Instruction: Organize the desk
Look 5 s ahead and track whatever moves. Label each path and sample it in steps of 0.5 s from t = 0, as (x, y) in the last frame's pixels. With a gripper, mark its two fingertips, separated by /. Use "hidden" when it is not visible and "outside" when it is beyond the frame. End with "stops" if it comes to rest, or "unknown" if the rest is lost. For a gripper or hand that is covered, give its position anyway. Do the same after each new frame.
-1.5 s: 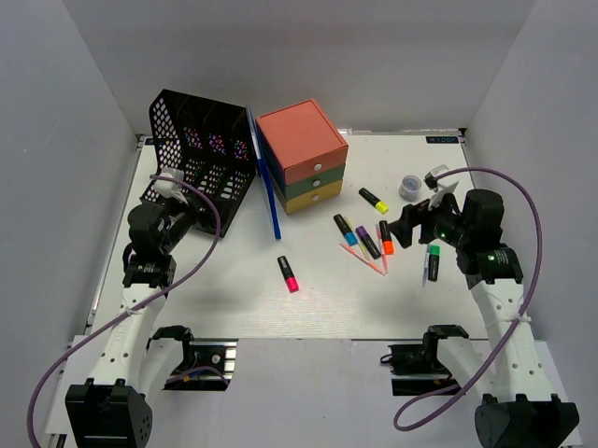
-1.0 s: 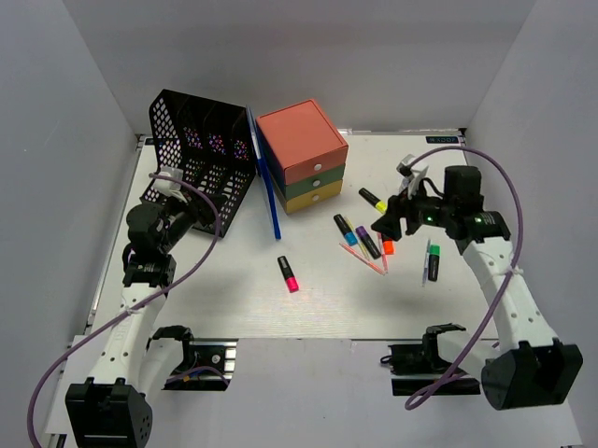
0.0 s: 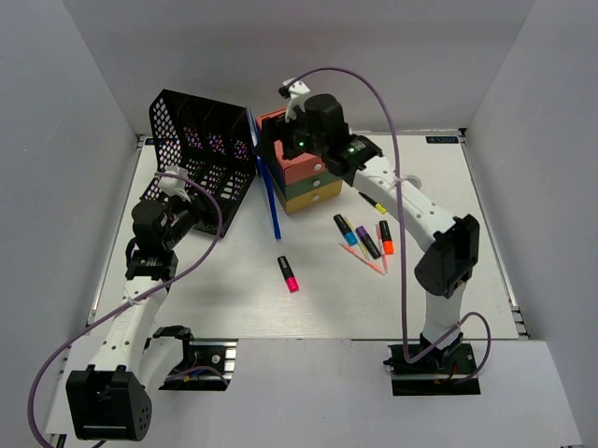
blue clipboard folder: (264, 174) (267, 174) (269, 174) (271, 172) (274, 166) (278, 160) (276, 156) (274, 151) (279, 139) (257, 101) (208, 89)
robot's left gripper: (215, 197)/(235, 200) (215, 196)/(234, 200) (214, 196)/(233, 199) (214, 196)/(233, 199) (225, 198)/(242, 201) (244, 193)/(252, 195) (249, 187)/(251, 193) (247, 181)/(246, 183) (249, 168)/(249, 169) (219, 115)/(224, 116) (183, 113)/(190, 113)
robot's right gripper: (254, 151)/(278, 139) (246, 164)/(270, 153) (257, 167)/(264, 164) (266, 165)/(266, 165) (284, 140)/(284, 140) (316, 149)/(316, 149) (311, 163)/(311, 163) (322, 154)/(322, 154) (320, 164)/(332, 150) (348, 160)/(369, 149) (360, 182)/(360, 182)

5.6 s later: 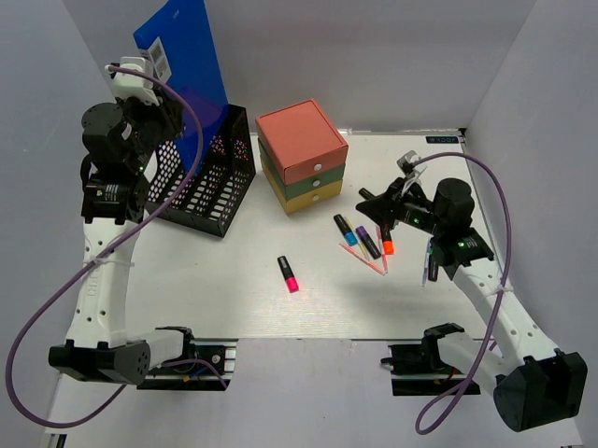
blue clipboard folder: (188, 78) (203, 104) (210, 123) (217, 141) (214, 142) (209, 140) (208, 140) (208, 139) (209, 138) (212, 137) (201, 134)
robot's left gripper: (173, 98)/(181, 98) (187, 123)/(195, 124) (198, 136)/(204, 138) (208, 157)/(214, 159) (203, 161)/(209, 163) (200, 160)/(206, 161) (198, 157)/(204, 158) (197, 155)/(203, 157) (201, 151)/(206, 153) (202, 151)/(207, 153) (193, 154)/(199, 155)
robot's right gripper: (357, 204)/(357, 204) (357, 209)/(357, 209) (359, 210)/(359, 210) (358, 213)/(358, 213) (357, 216)/(357, 216) (357, 217)/(357, 217) stops

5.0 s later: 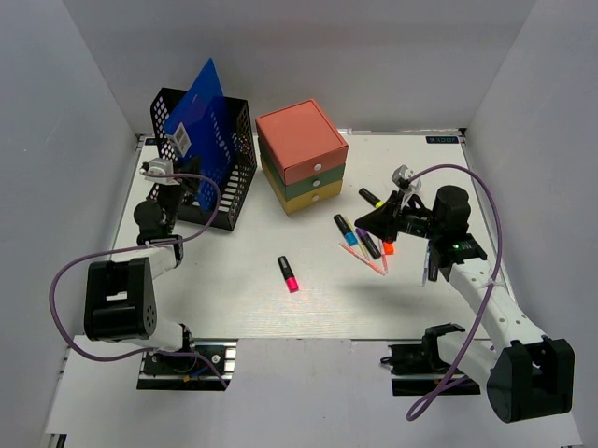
blue clipboard folder: (201, 134) (210, 137) (216, 134) (215, 135) (212, 138) (212, 145) (211, 144) (207, 143) stops
robot's left gripper: (193, 154)/(199, 155) (202, 151)/(207, 153) (207, 146)/(212, 149) (207, 147)/(212, 149) (202, 148)/(208, 150) (201, 145)/(206, 147) (199, 146)/(207, 148) (187, 137)/(206, 141) (185, 126)/(199, 129) (198, 129)/(202, 130) (199, 135)/(203, 136)

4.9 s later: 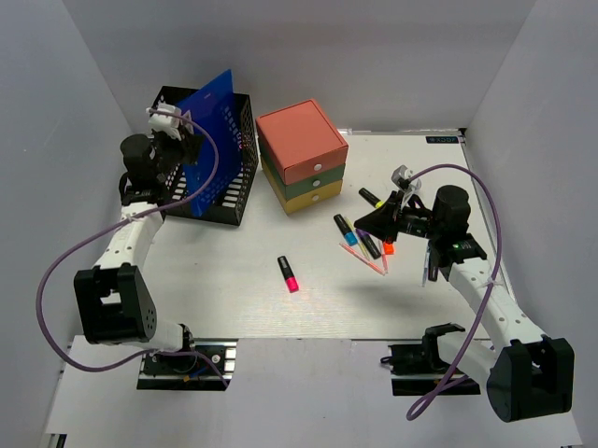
robot's left gripper: (199, 134)/(203, 135) (202, 124)/(205, 126) (202, 130)/(206, 132) (204, 136)/(208, 137) (199, 143)/(214, 148) (163, 135)/(194, 137) (183, 165)/(200, 165) (211, 207)/(228, 207) (209, 212)/(227, 212) stops
robot's right gripper: (354, 222)/(354, 222) (354, 222)/(354, 222) (354, 222)/(354, 222) (354, 222)/(354, 222) (354, 222)/(354, 222) (351, 227)/(357, 217) (339, 209)/(345, 203) (310, 186)/(325, 183) (306, 173)/(321, 173) (309, 168)/(321, 168) (313, 168)/(318, 168)

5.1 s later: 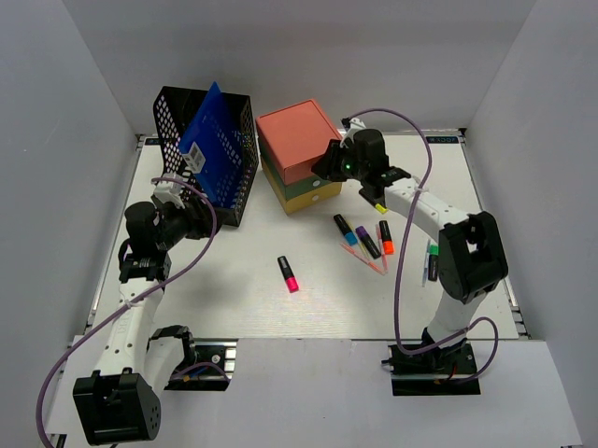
red drawer: (303, 147) (315, 163) (318, 167) stops
pink-capped highlighter: (288, 273) (288, 273) (288, 273) (288, 273) (288, 273) (288, 273) (287, 272) (277, 267) (272, 255) hidden hidden
robot's left gripper: (210, 212)/(227, 213) (212, 213)/(229, 214) (216, 214)/(233, 217) (253, 228)/(263, 231) (275, 264)/(292, 263) (278, 267)/(301, 264) (274, 277)/(293, 273) (274, 279)/(282, 277) (273, 206)/(283, 211) (319, 151)/(325, 160) (320, 147)/(325, 156)
robot's right gripper: (314, 168)/(319, 169) (325, 184)/(330, 184) (323, 191)/(344, 188) (341, 219)/(351, 211) (355, 231)/(373, 218) (362, 227)/(381, 216) (366, 225)/(385, 215) (369, 224)/(388, 214) (376, 224)/(376, 224) stops

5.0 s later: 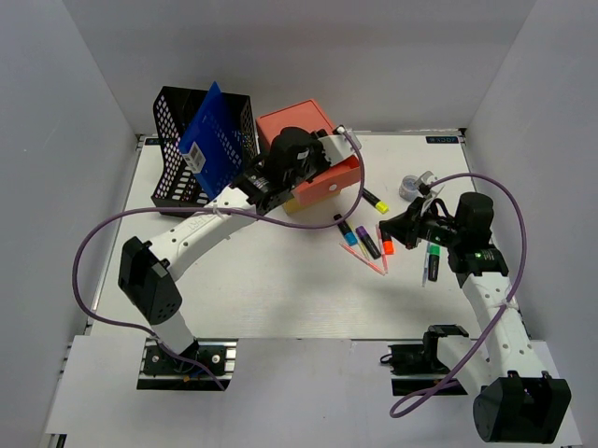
orange-capped highlighter: (386, 237) (386, 237) (386, 237) (386, 237) (387, 236) (390, 230) (395, 216) (375, 181) (337, 166) hidden hidden
robot's left gripper: (320, 147)/(325, 156) (315, 157)/(323, 168) (317, 154)/(317, 154) (254, 196)/(280, 210) (249, 215)/(275, 231) (250, 215)/(276, 233) (251, 216)/(277, 233) (253, 216)/(279, 235) (250, 215)/(277, 234) (250, 215)/(277, 234) (266, 222)/(283, 231)
robot's right gripper: (380, 224)/(380, 224) (380, 224)/(380, 224) (384, 222)/(387, 219) (388, 228)/(400, 225) (385, 241)/(401, 236) (386, 238)/(401, 234) (396, 228)/(403, 226) (375, 186)/(380, 178) (344, 165)/(346, 156) (332, 166)/(332, 154) (342, 152)/(345, 145)

